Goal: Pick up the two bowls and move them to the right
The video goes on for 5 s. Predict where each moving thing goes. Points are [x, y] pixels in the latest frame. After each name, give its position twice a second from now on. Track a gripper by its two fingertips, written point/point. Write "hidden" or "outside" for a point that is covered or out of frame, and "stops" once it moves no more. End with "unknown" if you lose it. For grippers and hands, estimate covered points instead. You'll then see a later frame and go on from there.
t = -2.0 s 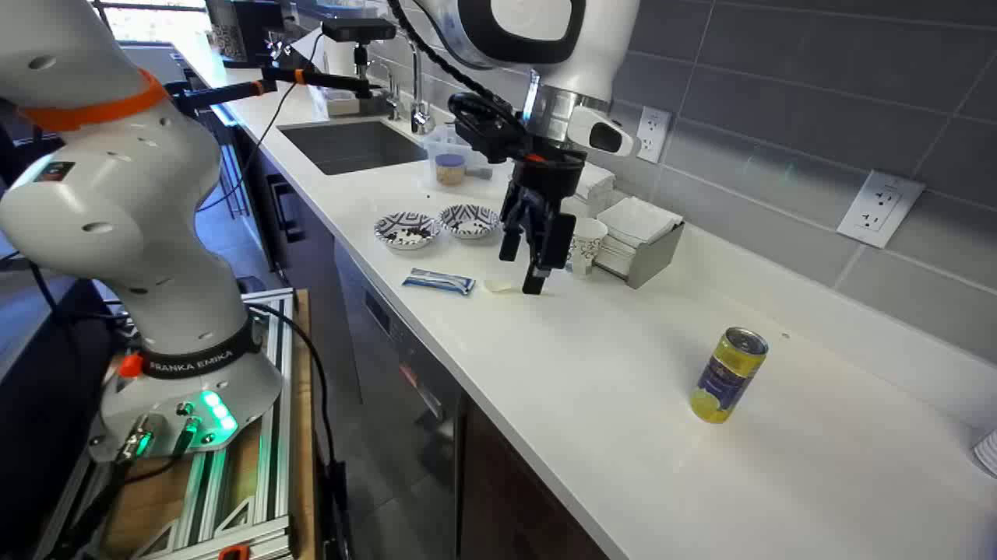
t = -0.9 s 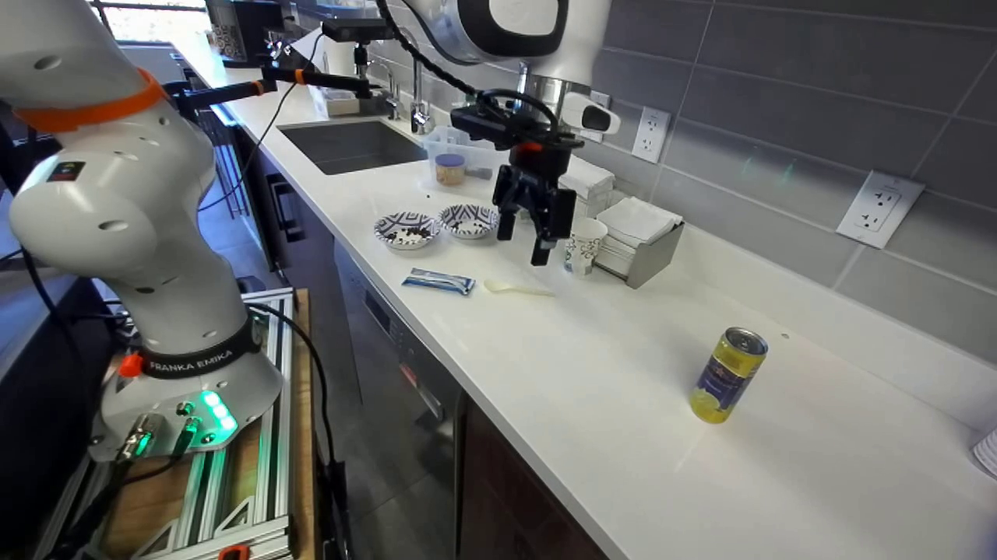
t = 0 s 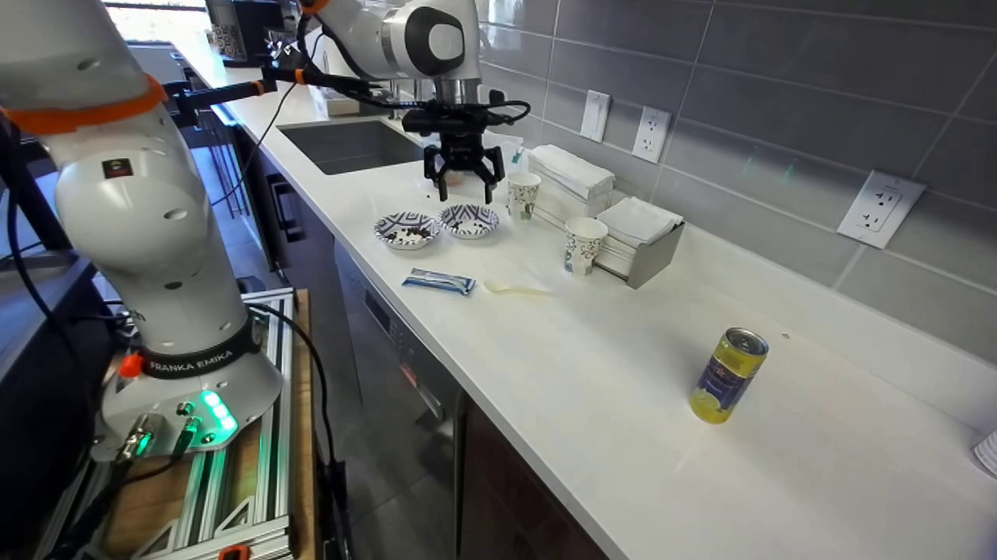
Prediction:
gripper: [488, 203]/[446, 202] [481, 201]/[439, 202] [481, 201]/[439, 201] [479, 200]/[440, 203] [465, 207]/[429, 210] [461, 216]/[426, 218] [455, 225]/[426, 227] [454, 226]/[431, 228] [457, 224]/[430, 226] [455, 223]/[437, 225] [454, 222]/[439, 224]

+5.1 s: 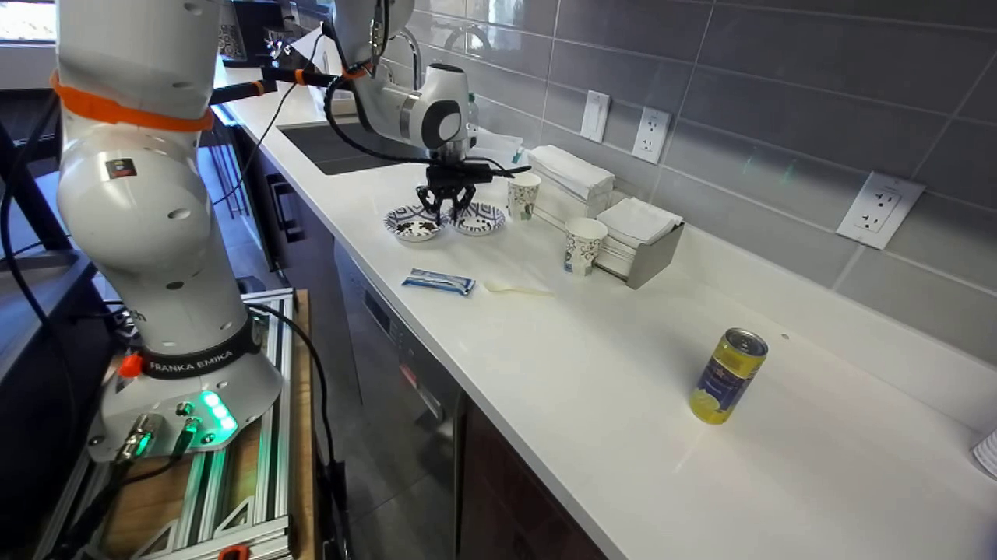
blue-patterned paper bowl: [414, 224] [416, 222] [421, 221] [422, 219] [424, 219] [424, 219] [429, 220] [437, 215] [445, 216] [458, 228] [472, 236]
blue-patterned paper bowl: [477, 219] [478, 218] [477, 218] [477, 216] [477, 218] [477, 218] [482, 223] [490, 224] [498, 229] [514, 244] [530, 254]
gripper: [454, 222]/[439, 224] [454, 220]/[441, 222] [454, 217]/[445, 218] [454, 214]/[447, 215] [452, 214]/[450, 215] [452, 215]/[450, 215] [456, 216]/[454, 216] [466, 213]/[464, 213] [474, 216]/[472, 216] [488, 228]/[485, 227] [503, 238]/[501, 237]

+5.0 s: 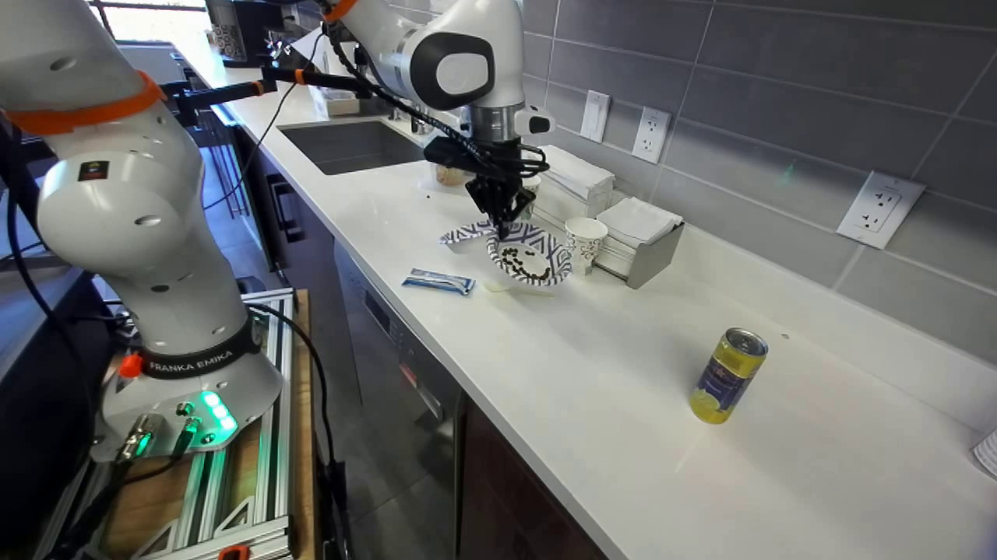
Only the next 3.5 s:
blue-patterned paper bowl: [472, 236] [488, 242] [544, 272] [577, 296] [601, 297] [608, 298] stops
blue-patterned paper bowl: [530, 254] [546, 263] [598, 305] [622, 341] [644, 351] [651, 351] [655, 349] [659, 348]
gripper: [503, 238]/[501, 237] [517, 242]/[515, 241] [573, 279]/[570, 278] [603, 311]/[601, 309] [628, 318]/[627, 316] [636, 316]/[635, 314] [643, 319]/[636, 310] [644, 324]/[626, 297]

